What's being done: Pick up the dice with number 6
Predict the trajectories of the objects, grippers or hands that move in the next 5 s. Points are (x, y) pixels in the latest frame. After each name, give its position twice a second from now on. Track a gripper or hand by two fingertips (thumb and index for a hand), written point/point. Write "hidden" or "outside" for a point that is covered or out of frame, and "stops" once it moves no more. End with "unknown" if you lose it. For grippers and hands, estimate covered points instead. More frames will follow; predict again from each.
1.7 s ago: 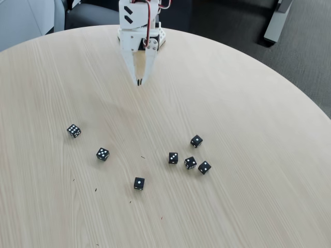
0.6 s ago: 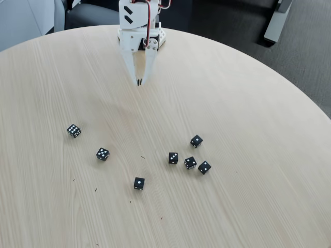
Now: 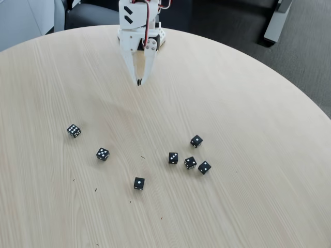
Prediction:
black die with six pips: (74, 131) (74, 131) (74, 131) (74, 131) (74, 131) (71, 131) (62, 132) (62, 132) (62, 132) (62, 132) (63, 127)
white robot gripper: (138, 85)/(140, 85) (118, 103)/(121, 104) (97, 120)/(103, 123) (83, 126)/(87, 134) (74, 124)/(76, 140) (70, 124)/(76, 146) (63, 123)/(66, 144) (63, 122)/(64, 142) (64, 122)/(65, 142) (66, 122)/(65, 141) (66, 122)/(65, 136)
human hand: outside outside (316, 206)/(311, 195) (309, 208)/(300, 195) (302, 210)/(288, 192) (315, 202)/(300, 179) (324, 197)/(312, 171) (319, 198)/(307, 174) (313, 197)/(303, 175) (310, 197)/(302, 176) (309, 197)/(306, 180)

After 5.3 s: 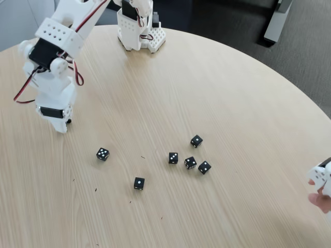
white robot gripper: (67, 122)/(64, 133) (67, 122)/(66, 131) (67, 122)/(67, 134) (68, 122)/(67, 130) outside outside (111, 22)/(114, 21) (125, 82)/(127, 82) (125, 83)/(129, 83) (126, 84)/(131, 84) (126, 84)/(132, 84)
human hand: (309, 197)/(310, 182) (309, 195)/(307, 178) (309, 194)/(306, 177) (308, 205)/(305, 186) outside outside outside outside outside outside outside

